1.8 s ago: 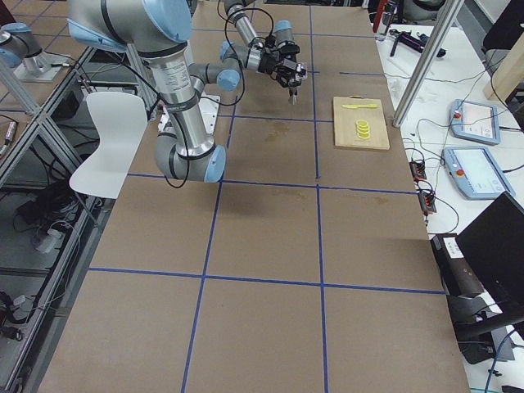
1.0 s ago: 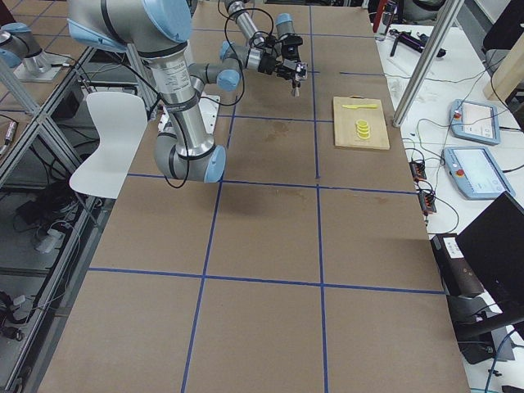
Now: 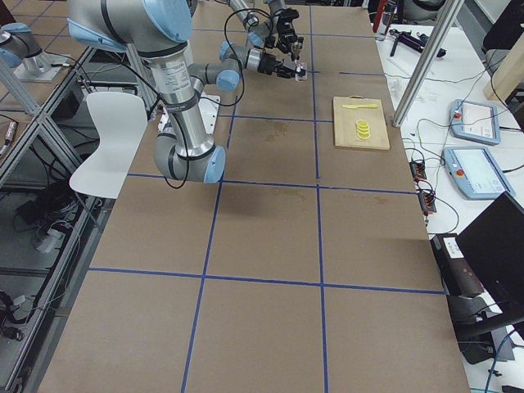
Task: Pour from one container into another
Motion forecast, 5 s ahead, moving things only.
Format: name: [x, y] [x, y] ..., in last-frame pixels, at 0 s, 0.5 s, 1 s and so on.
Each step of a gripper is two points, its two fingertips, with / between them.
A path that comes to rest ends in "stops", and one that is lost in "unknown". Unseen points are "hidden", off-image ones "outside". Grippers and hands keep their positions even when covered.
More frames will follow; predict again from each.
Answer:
steel jigger: [296, 52] [298, 40] [299, 28] [296, 26] [287, 34] [282, 38] [282, 36] [280, 39] [278, 45] [277, 49] [276, 52]
robot's left gripper: [294, 64]/[290, 65] [296, 46]/[293, 47] [300, 29]/[298, 30] [293, 32]/[291, 34] [284, 40]/[283, 42] [280, 43]/[279, 45] [280, 39]/[280, 41] [277, 44]/[277, 45] [276, 49]/[275, 50] [275, 53]/[274, 55] [274, 56]/[273, 57]

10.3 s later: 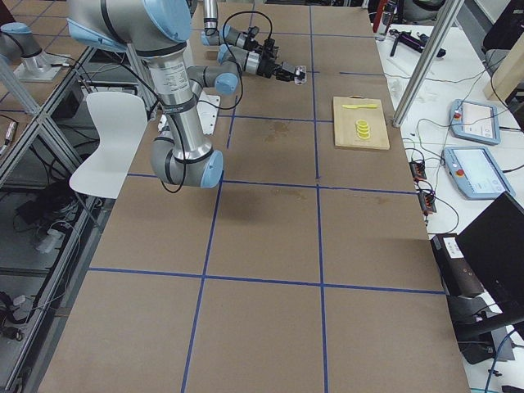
robot's left gripper: [272, 63]/[271, 65] [272, 62]/[271, 65] [272, 62]/[270, 65] [272, 61]/[270, 65] [272, 57]/[268, 65] [273, 54]/[269, 61] [274, 47]/[270, 53] [275, 37]/[270, 44] [277, 31]/[268, 38] [289, 25]/[278, 34] [304, 20]/[294, 31]

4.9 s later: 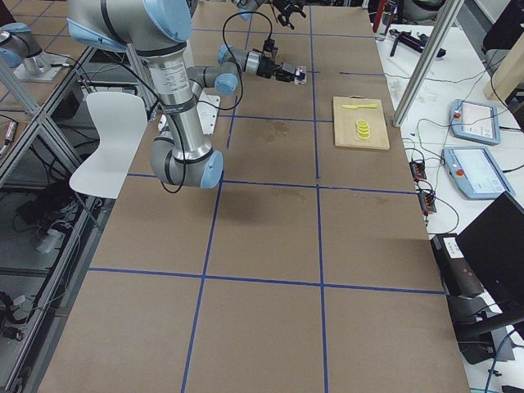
clear glass cup: [300, 75] [300, 76] [300, 76] [300, 76] [300, 76] [300, 76] [299, 82] [296, 102] [293, 125] [290, 147] [287, 159]
robot's left gripper: [300, 23]/[290, 33] [312, 13]/[302, 24] outside/[312, 11] outside/[311, 2] [301, 0]/[296, 9] outside/[292, 5] stops
robot's right gripper: [301, 81]/[304, 78] [301, 82]/[304, 78] [301, 82]/[304, 78] [301, 82]/[304, 78] [301, 82]/[304, 78] [301, 82]/[304, 78] [301, 86]/[303, 84] [299, 98]/[301, 99] [295, 123]/[297, 127] [292, 146]/[293, 152] [292, 160]/[291, 168]

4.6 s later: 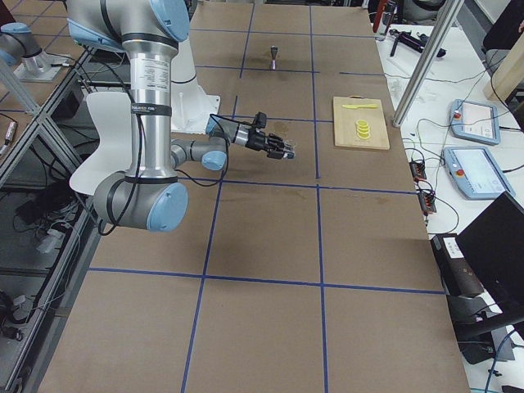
clear glass cup: [289, 150] [287, 160] [284, 171] [282, 179] [281, 183] stops
robot's right gripper: [292, 149]/[293, 155] [291, 162]/[291, 170] [290, 172]/[289, 180] [286, 177]/[285, 186] [285, 183]/[283, 191] [284, 184]/[282, 192] [284, 183]/[282, 193] [283, 179]/[280, 195] [285, 173]/[282, 189] [286, 164]/[284, 180] [299, 165]/[297, 180]

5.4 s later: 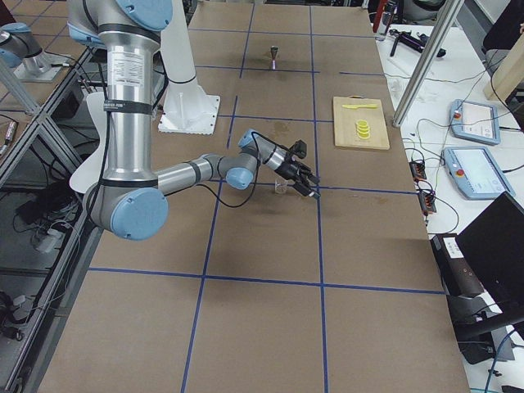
robot's right gripper: [318, 184]/[319, 198] [328, 223]/[336, 238] [320, 254]/[332, 279] [300, 258]/[303, 288] [281, 250]/[278, 280] [276, 255]/[272, 285] [275, 252]/[273, 282] [274, 252]/[272, 281] stops

